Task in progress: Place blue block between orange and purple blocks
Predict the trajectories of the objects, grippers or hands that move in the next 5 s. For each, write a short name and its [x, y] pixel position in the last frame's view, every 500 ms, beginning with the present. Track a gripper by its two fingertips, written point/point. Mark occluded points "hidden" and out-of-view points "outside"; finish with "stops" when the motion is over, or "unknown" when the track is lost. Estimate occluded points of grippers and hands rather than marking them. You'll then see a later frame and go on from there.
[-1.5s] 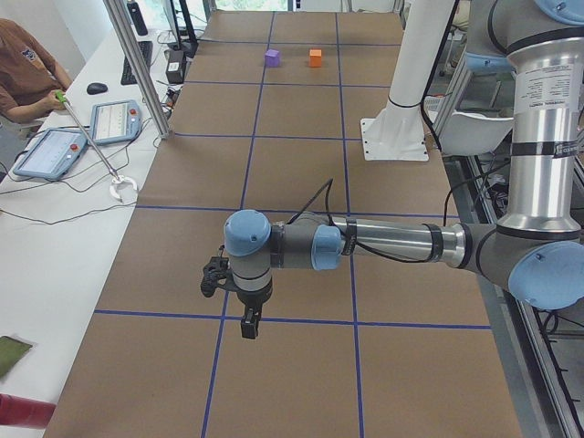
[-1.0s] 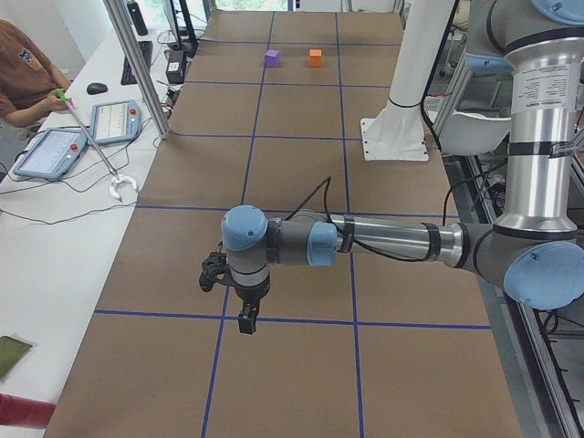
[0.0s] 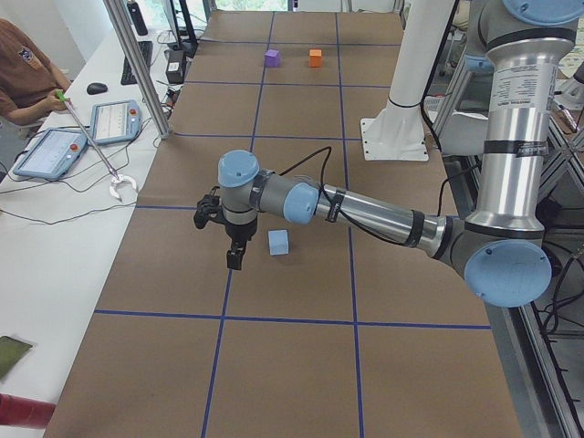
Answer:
light blue block: [278, 242] [278, 242] [278, 242] [278, 242] [278, 242] [278, 240] [279, 210] [280, 180] [280, 151] [279, 144] [279, 137]
robot's left gripper: [237, 268]/[247, 242] [263, 233]/[262, 210] [280, 234]/[277, 213] [280, 246]/[277, 225] [279, 248]/[277, 227] [281, 251]/[279, 232] [281, 243]/[280, 231] [277, 196]/[277, 185] [284, 141]/[285, 132] [278, 126]/[279, 119] [278, 136]/[280, 128]

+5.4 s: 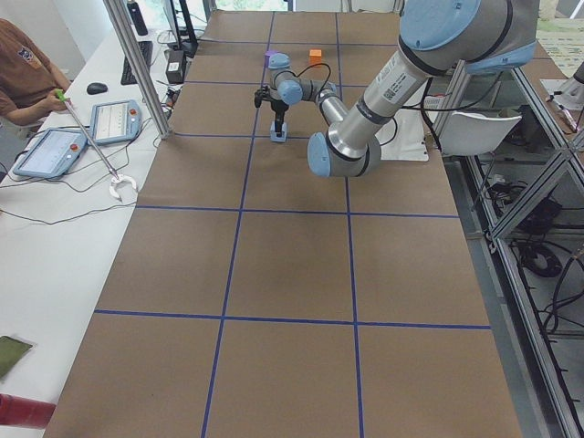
light blue block: [278, 132] [278, 132] [278, 132] [278, 132] [278, 132] [278, 132] [278, 132] [278, 127] [278, 119] [281, 82] [286, 41]
robot's left gripper: [279, 138]/[282, 126] [274, 128]/[276, 115] [264, 130]/[268, 115] [247, 175]/[256, 158] [226, 235]/[236, 213] [205, 281]/[219, 255] [201, 295]/[218, 269] [201, 295]/[218, 269] [199, 293]/[216, 266] stops
robot's right gripper: [285, 1]/outside outside [273, 11]/[274, 5] [282, 56]/[283, 46] [281, 97]/[282, 85] [280, 123]/[281, 111] [276, 134]/[278, 121] [276, 137]/[277, 126] [276, 127]/[277, 119] [279, 75]/[280, 68] [285, 43]/[285, 37]

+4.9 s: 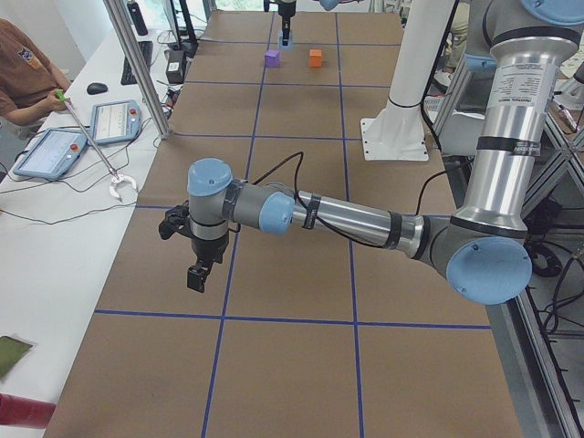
light blue block: [286, 41] [287, 44] [289, 46] [291, 50] [292, 55] [294, 60] stops
robot's left gripper: [200, 290]/[217, 264] [200, 291]/[218, 265] [200, 290]/[217, 264] [200, 290]/[217, 264] [200, 291]/[218, 265] [200, 293]/[217, 267] [200, 293]/[217, 268] [200, 293]/[217, 268] [200, 293]/[217, 268] [201, 295]/[219, 269] [211, 306]/[229, 279]
robot's right gripper: [284, 45]/[284, 38] [287, 43]/[287, 36] [288, 51]/[288, 45] [292, 55]/[292, 49] [294, 60]/[293, 54] [292, 64]/[292, 58] [295, 63]/[294, 57] [295, 63]/[295, 55] [291, 57]/[291, 47] [283, 23]/[282, 14] [293, 1]/outside

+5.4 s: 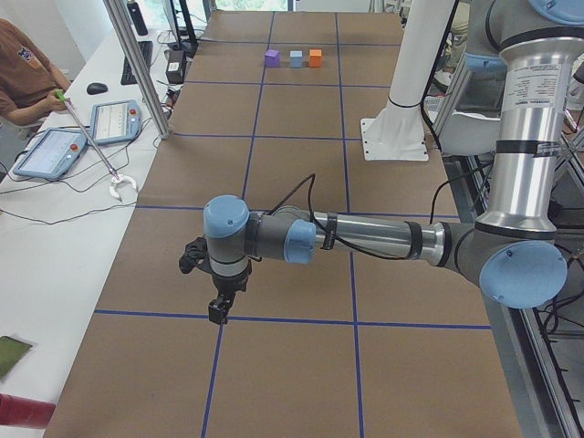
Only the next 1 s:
robot's left gripper: [223, 320]/[241, 291] [232, 332]/[247, 299] [234, 323]/[247, 290]

